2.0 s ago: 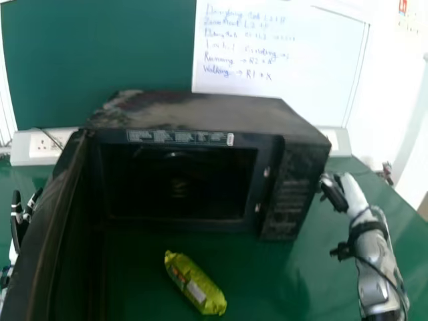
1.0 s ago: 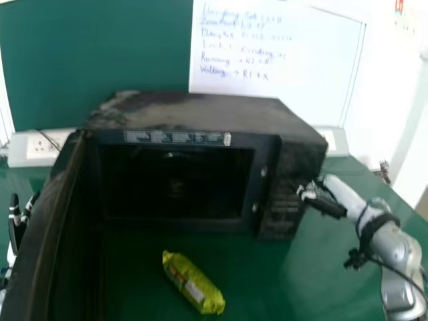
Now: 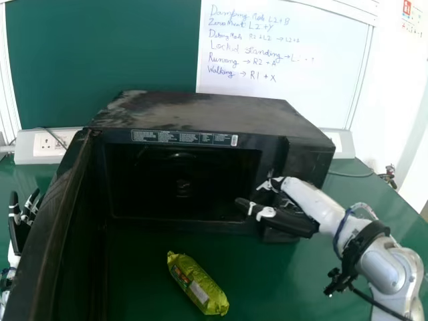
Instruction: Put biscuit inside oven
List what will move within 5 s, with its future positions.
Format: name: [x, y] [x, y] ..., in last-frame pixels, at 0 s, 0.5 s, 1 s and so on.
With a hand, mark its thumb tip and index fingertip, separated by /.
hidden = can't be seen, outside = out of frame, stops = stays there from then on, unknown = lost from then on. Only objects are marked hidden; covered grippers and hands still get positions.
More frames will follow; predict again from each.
left robot hand: [14, 193]/[37, 189] [15, 191]/[38, 189] [17, 190]/[39, 189] [18, 188]/[41, 186] [19, 188]/[42, 186] [19, 186]/[42, 185] [18, 186]/[41, 185] [17, 185]/[41, 184] stops
right robot hand: [236, 201]/[253, 192] [209, 230]/[232, 204] [197, 252]/[223, 213] [187, 265]/[216, 224] [174, 273]/[206, 227] [171, 279]/[199, 232] [170, 283]/[199, 242] [174, 289]/[202, 249] [176, 299]/[203, 258] [177, 309]/[207, 267] [180, 310]/[209, 268]

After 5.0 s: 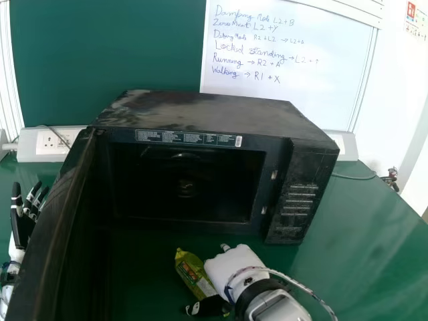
right robot hand: [180, 310]/[209, 268] [185, 297]/[207, 267] [189, 282]/[206, 266] [191, 287]/[208, 269] [193, 293]/[209, 271] [193, 297]/[210, 273] [188, 296]/[207, 272] [188, 295]/[207, 272] [191, 294]/[209, 271] [190, 292]/[210, 271] [188, 289]/[209, 269]

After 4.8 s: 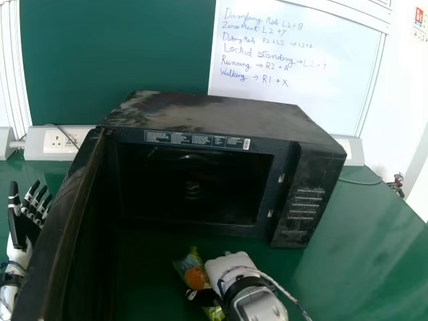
green biscuit packet: [202, 285] [202, 279] [203, 273] [202, 267] [202, 259] [199, 243] [196, 233] [190, 222] [184, 213] [182, 204] [181, 195]
right robot hand: [187, 292]/[208, 271] [188, 286]/[209, 266] [189, 280]/[211, 261] [189, 275]/[211, 257] [189, 268]/[211, 250] [188, 252]/[208, 232] [185, 242]/[204, 222] [180, 231]/[199, 212] [175, 222]/[193, 202] [173, 213]/[190, 193] [171, 203]/[188, 184]

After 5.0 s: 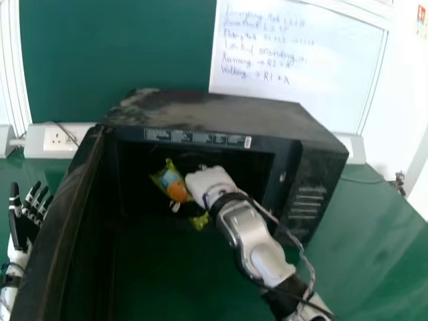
green biscuit packet: [181, 195] [182, 190] [183, 188] [182, 185] [181, 184] [180, 184] [179, 180] [181, 176] [182, 175] [183, 173] [183, 170]
left robot hand: [15, 183]/[39, 182] [14, 184]/[39, 183] [14, 185]/[39, 183] [14, 185]/[39, 183] [14, 185]/[39, 184] [14, 185]/[39, 184] [10, 189]/[36, 187] [10, 191]/[36, 188] [10, 193]/[37, 191] stops
right robot hand: [171, 203]/[188, 184] [173, 198]/[188, 179] [175, 195]/[189, 177] [175, 191]/[188, 174] [172, 191]/[187, 174] [171, 191]/[185, 173] [171, 187]/[184, 169] [173, 183]/[185, 165] [173, 182]/[186, 165] [174, 180]/[187, 162] [173, 178]/[187, 160]

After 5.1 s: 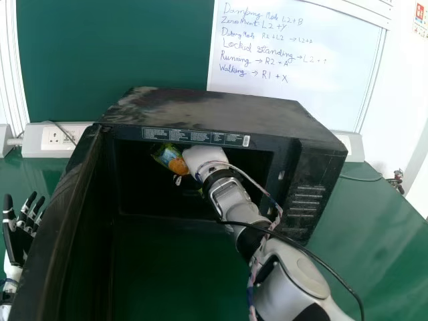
green biscuit packet: [183, 170] [184, 173] [181, 192] stops
left robot hand: [8, 195]/[35, 192] [9, 195]/[35, 192] [9, 195]/[36, 192] [9, 193]/[37, 190] [10, 192]/[37, 190] [11, 192]/[38, 190] [12, 192]/[39, 190] [11, 191]/[38, 189] [9, 190]/[37, 187] [14, 191]/[43, 190] [32, 197]/[61, 196]
right robot hand: [173, 177]/[187, 160] [175, 182]/[188, 161] [168, 189]/[189, 161] [159, 182]/[183, 156] [154, 184]/[180, 159] [155, 194]/[179, 167] [163, 202]/[183, 171] [179, 189]/[193, 166] [201, 175]/[202, 170] [234, 185]/[216, 193] [277, 200]/[247, 214]

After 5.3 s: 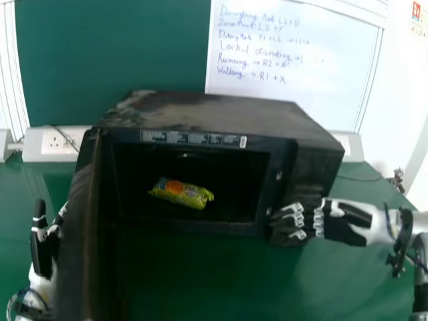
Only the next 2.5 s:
black microwave door: [87, 247] [143, 231] [188, 216] [189, 208] [191, 201] [192, 196]
left robot hand: [40, 200]/[72, 197] [57, 203]/[91, 196] [72, 205]/[109, 194] [83, 201]/[117, 192] [94, 197]/[126, 190] [101, 195]/[131, 189]
right robot hand: [304, 199]/[269, 215] [322, 201]/[291, 220] [337, 202]/[313, 224] [342, 201]/[327, 225] [346, 199]/[342, 227] [349, 199]/[351, 227]

